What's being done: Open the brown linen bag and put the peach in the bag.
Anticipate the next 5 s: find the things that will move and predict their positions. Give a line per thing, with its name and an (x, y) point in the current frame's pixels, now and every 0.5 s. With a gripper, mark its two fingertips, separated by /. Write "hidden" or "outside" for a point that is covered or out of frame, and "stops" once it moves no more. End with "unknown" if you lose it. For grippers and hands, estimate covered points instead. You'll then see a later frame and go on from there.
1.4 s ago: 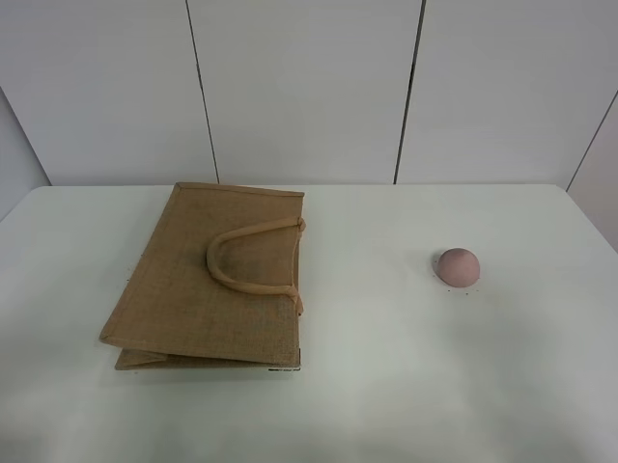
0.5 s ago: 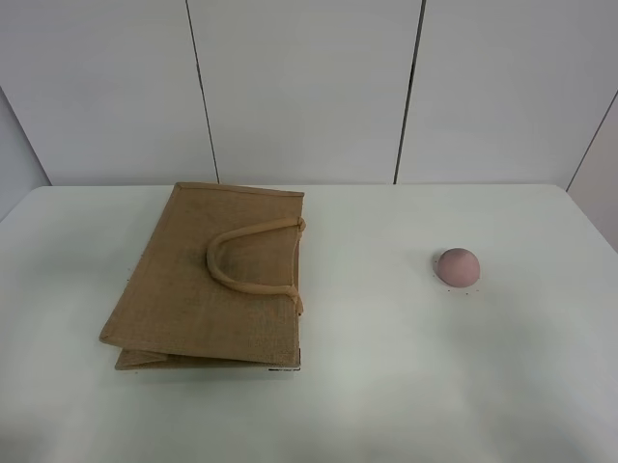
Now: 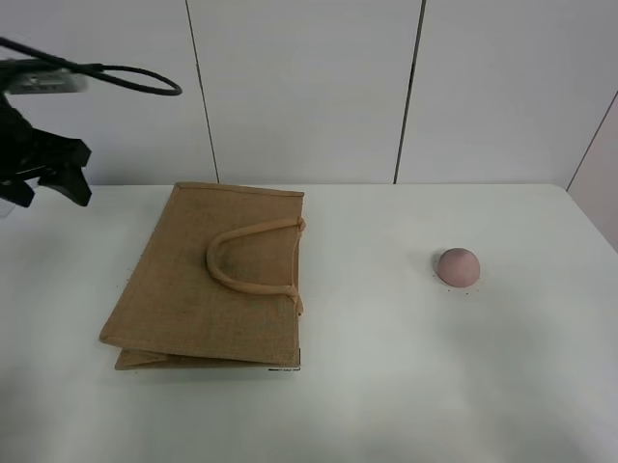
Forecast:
brown linen bag: (216, 278) (216, 278) (216, 278) (216, 278) (217, 279) (217, 277) (216, 274) (221, 249) (226, 237) stops
left gripper: (27, 205)/(85, 205) (93, 220)/(145, 220) (160, 234)/(206, 236) (191, 252)/(233, 255) (199, 266)/(232, 269) (201, 240)/(224, 242) (199, 190)/(211, 192) (188, 100)/(198, 102) (178, 62)/(188, 64) (179, 57)/(188, 59) (181, 57)/(190, 60)
right gripper: outside outside outside outside outside outside outside outside outside (482, 245)/(550, 241) (443, 252)/(500, 248)

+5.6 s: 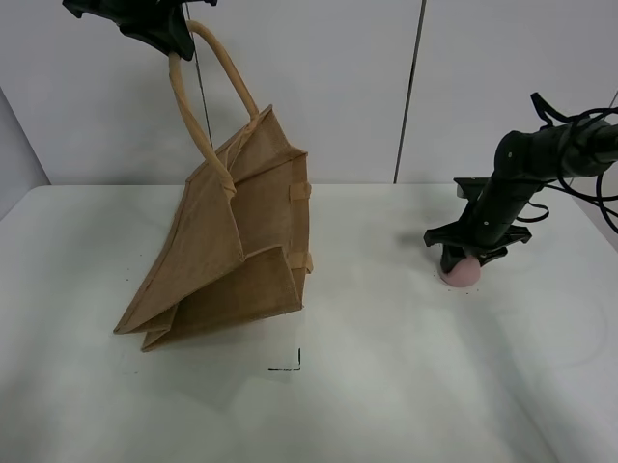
pink peach: (460, 268) (407, 181) (326, 152) (262, 186) (246, 210) (246, 233) (245, 243) stops
left gripper: (181, 57)/(190, 60) (176, 48)/(186, 51) stops
right gripper: (445, 272)/(480, 267) (398, 186)/(421, 177) (321, 158)/(328, 144) (256, 193)/(250, 178) (240, 214)/(239, 198) (265, 216)/(299, 195) (328, 205)/(378, 188) (420, 184)/(473, 178) outside outside outside

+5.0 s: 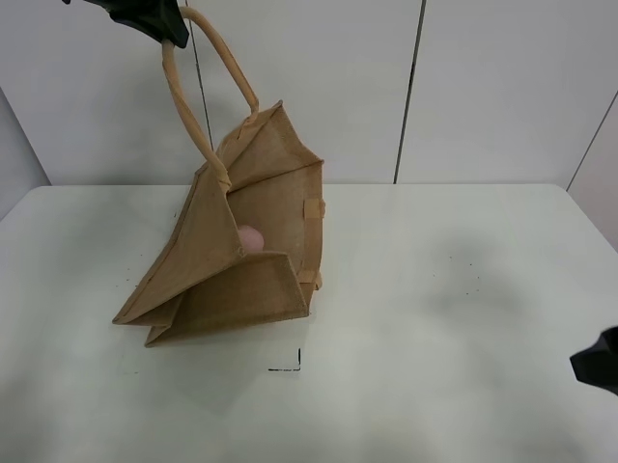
brown linen bag: (235, 237) (235, 237) (235, 237) (242, 254) (244, 265) stops
left gripper: (174, 44)/(183, 47) (174, 44)/(183, 47) (174, 44)/(183, 47) (208, 123)/(218, 125) (231, 204)/(241, 206) (195, 205)/(234, 209) (114, 199)/(157, 197) (84, 199)/(132, 196) outside outside outside

